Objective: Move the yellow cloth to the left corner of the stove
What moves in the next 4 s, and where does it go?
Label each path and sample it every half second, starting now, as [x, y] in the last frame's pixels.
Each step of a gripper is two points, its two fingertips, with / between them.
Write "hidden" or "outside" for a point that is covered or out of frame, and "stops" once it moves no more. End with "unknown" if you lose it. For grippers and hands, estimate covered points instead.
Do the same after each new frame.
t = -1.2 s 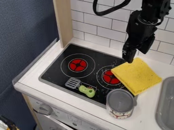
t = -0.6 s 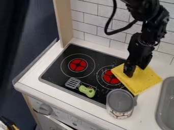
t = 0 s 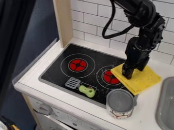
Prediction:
yellow cloth: [136, 76] [125, 70] [112, 63] [91, 60] [73, 60] [63, 65] [61, 69] [61, 73] [61, 75]
green-handled toy spatula: [80, 87] [80, 87] [80, 87] [80, 87] [80, 87] [80, 87] [81, 89] [82, 91] [83, 93]
black robot gripper: [128, 79]/[141, 71] [115, 73]/[126, 65] [103, 64]/[112, 55] [79, 59]/[87, 51] [61, 59]/[68, 50] [51, 65]/[58, 56] [50, 64]/[57, 54] [51, 62]/[60, 51] [52, 60]/[61, 49]

